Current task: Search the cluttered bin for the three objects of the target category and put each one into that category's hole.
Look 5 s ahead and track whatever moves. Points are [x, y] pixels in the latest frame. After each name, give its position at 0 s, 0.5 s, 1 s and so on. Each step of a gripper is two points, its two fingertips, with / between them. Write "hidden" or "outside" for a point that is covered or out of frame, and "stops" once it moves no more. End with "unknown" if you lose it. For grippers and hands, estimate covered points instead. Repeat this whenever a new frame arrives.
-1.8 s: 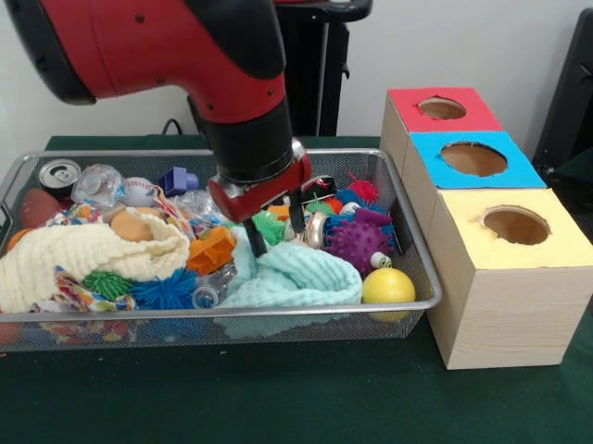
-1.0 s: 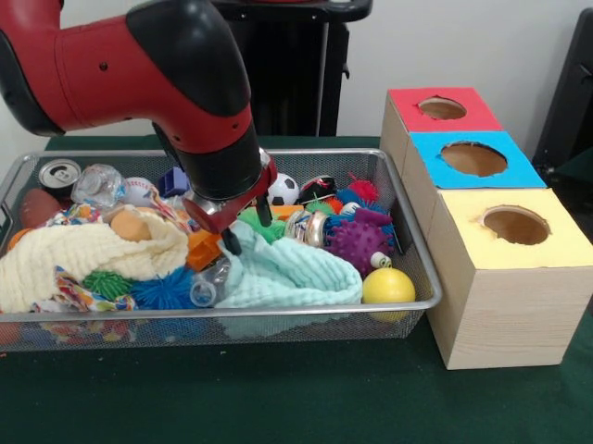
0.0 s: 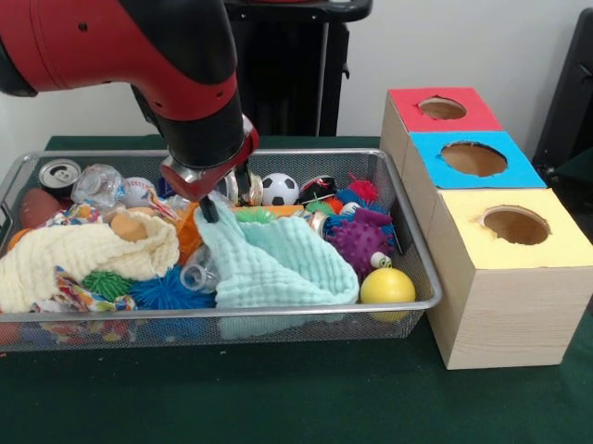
gripper: [241, 199]/[219, 222] [235, 185]/[212, 208] [221, 162]/[196, 185] [214, 154]/[188, 176] [223, 163]/[198, 185] [235, 181]/[211, 204] [242, 191]/[218, 213] [244, 204]/[220, 227] [243, 218]/[218, 242] [234, 222]/[209, 245] [207, 217]/[180, 240]

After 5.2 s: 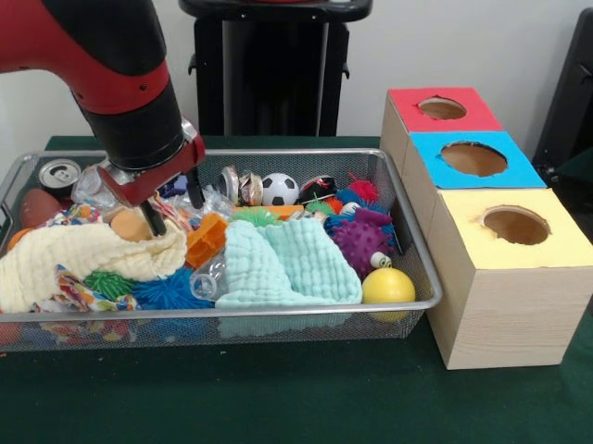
gripper: [187, 211]/[159, 232] [180, 191]/[153, 211] [202, 174]/[178, 195] [221, 175]/[199, 196] [234, 186]/[213, 208] [232, 192]/[211, 213] [224, 191]/[202, 212] [194, 179]/[168, 200] [196, 199]/[169, 218] [214, 201]/[190, 220] [228, 205]/[205, 225]

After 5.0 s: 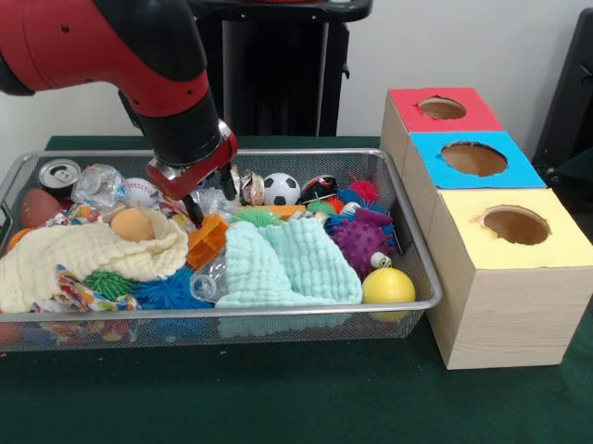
light green spiky ball: [256, 225] [256, 225] [257, 224] [260, 223] [259, 223] [253, 220] [249, 214] [249, 213] [245, 209] [253, 210] [254, 213]
crushed clear bottle with blue label: [210, 205] [216, 203] [217, 203] [216, 203] [213, 203] [206, 200] [198, 195] [198, 195] [195, 189] stops
gripper: [227, 204]/[205, 224] [244, 210]/[223, 230] [251, 211]/[231, 232] [252, 223]/[252, 223] [251, 222]/[251, 222] [228, 213]/[228, 213] [220, 201]/[220, 201] [220, 201]/[220, 201] [219, 191]/[219, 191] [227, 170]/[208, 187] [238, 168]/[216, 189]

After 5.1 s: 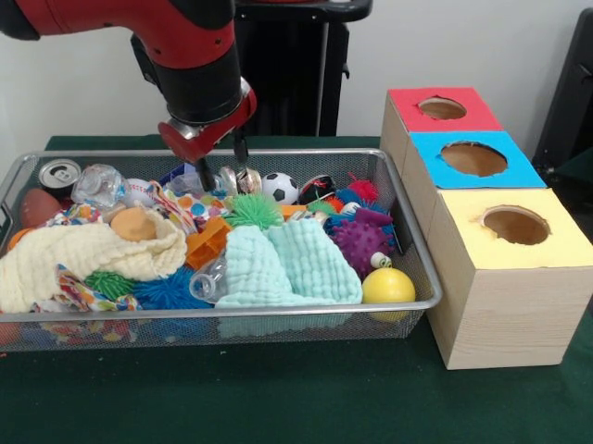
crushed clear bottle with blue label: [196, 186] [196, 187] [196, 187] [198, 186] [198, 186] [197, 186] [196, 187] [198, 187] [197, 184] [208, 182] [216, 179]
gripper: [238, 168]/[216, 189] [249, 180]/[228, 202] [250, 189]/[228, 211] [235, 190]/[214, 213] [221, 185]/[201, 210] [212, 185]/[191, 210] [191, 186]/[170, 210] [187, 173]/[167, 196] [199, 152]/[181, 175] [210, 145]/[193, 168] [217, 147]/[202, 171]

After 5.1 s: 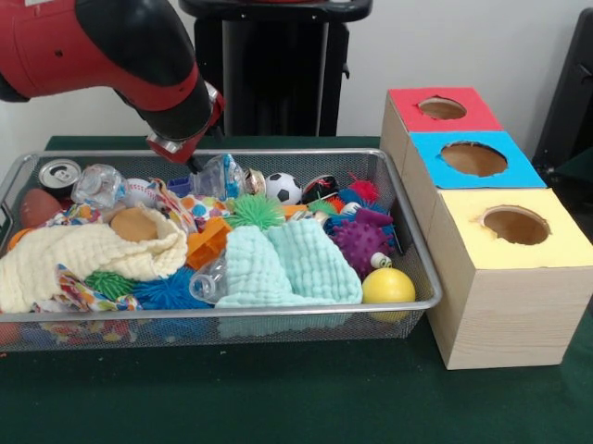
gripper: [220, 148]/[204, 171] [229, 147]/[213, 171] [219, 150]/[201, 174] [198, 151]/[176, 175] [180, 125]/[156, 147] [181, 60]/[151, 73] [239, 26]/[207, 28] [272, 53]/[240, 48] [268, 89]/[239, 85] [269, 109]/[241, 105] [274, 114]/[247, 111]

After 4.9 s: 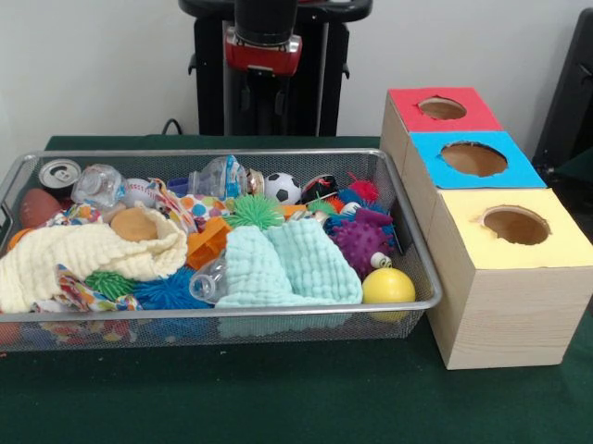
gripper: [273, 112]/[245, 109] [270, 117]/[243, 114] [259, 124]/[231, 121] [250, 136]/[221, 133] [252, 148]/[223, 145] [260, 155]/[231, 153] [259, 155]/[231, 154] [259, 155]/[231, 154] [258, 164]/[229, 164] [252, 182]/[223, 182] [252, 183]/[224, 184]

